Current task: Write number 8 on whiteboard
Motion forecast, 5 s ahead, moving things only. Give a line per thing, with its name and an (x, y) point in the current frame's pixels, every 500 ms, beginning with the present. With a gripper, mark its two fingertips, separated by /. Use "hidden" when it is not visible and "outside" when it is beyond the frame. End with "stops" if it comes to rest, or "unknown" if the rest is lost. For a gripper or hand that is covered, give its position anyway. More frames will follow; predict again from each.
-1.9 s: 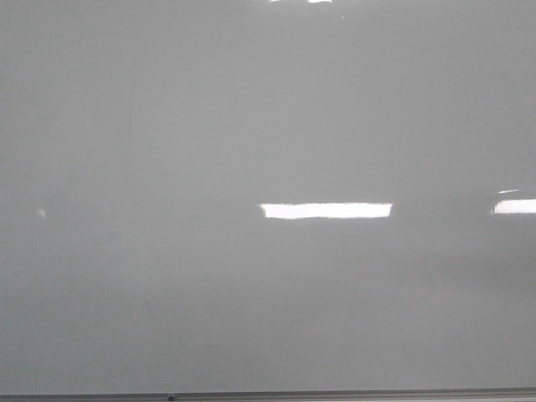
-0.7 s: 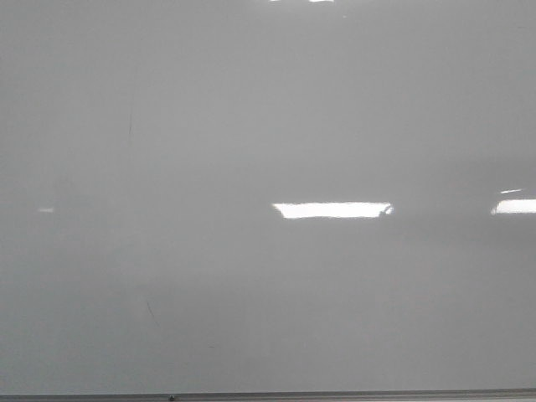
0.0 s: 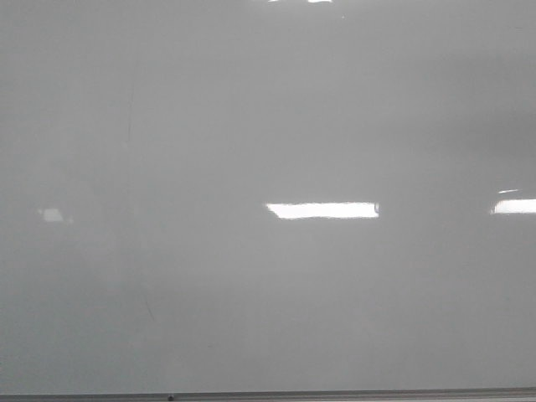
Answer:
whiteboard marker with taped red piece: hidden hidden hidden hidden hidden hidden hidden hidden (162, 77) (261, 129) (321, 109)
robot's left gripper: outside outside outside outside outside outside outside (4, 90)/(11, 94) (144, 113)/(144, 121) (201, 184)/(198, 197) (204, 196)/(201, 209)
robot's right gripper: outside outside outside outside outside outside outside outside outside (397, 133)/(391, 97) (295, 125)/(307, 105)

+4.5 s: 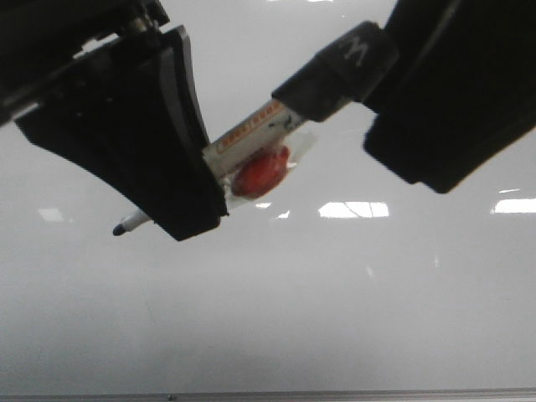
whiteboard marker with taped red piece: (264, 131) (322, 109) (381, 87) (439, 65) (426, 50) (414, 34) (406, 29) (401, 27) (395, 25) (393, 51) (392, 83)
robot's left gripper: (202, 187)/(199, 199) (204, 196)/(201, 209) (206, 189)/(201, 213) (76, 43)/(81, 64) (10, 24)/(28, 33) (10, 23)/(29, 32) (14, 17)/(33, 26) (15, 15)/(35, 23) (16, 17)/(35, 26) (189, 66)/(189, 94) (311, 128)/(329, 176)
robot's right gripper: (390, 133)/(384, 97) (294, 124)/(307, 105) (300, 124)/(306, 115) (488, 30)/(497, 27) outside (447, 7)/(465, 7) (467, 90)/(484, 89) (434, 64)/(451, 64) outside (466, 87)/(461, 75) (461, 86)/(456, 74)

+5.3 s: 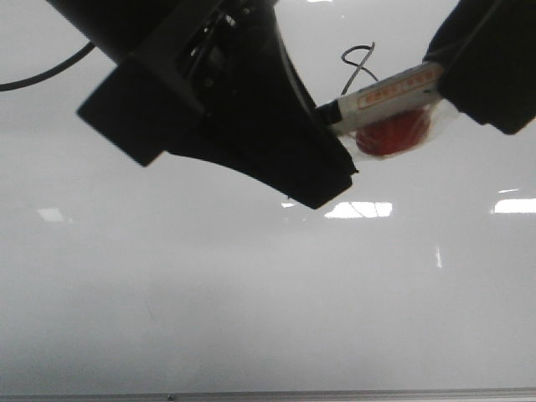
whiteboard marker with taped red piece: (392, 100) (228, 53) (100, 16) hidden hidden hidden hidden hidden hidden hidden hidden
robot's left gripper: (317, 139)/(328, 171) (309, 157)/(311, 168) (7, 39)/(15, 42) outside outside outside outside outside outside outside outside
robot's right gripper: (460, 85)/(454, 73) (469, 94)/(459, 73) outside outside outside outside outside outside stops

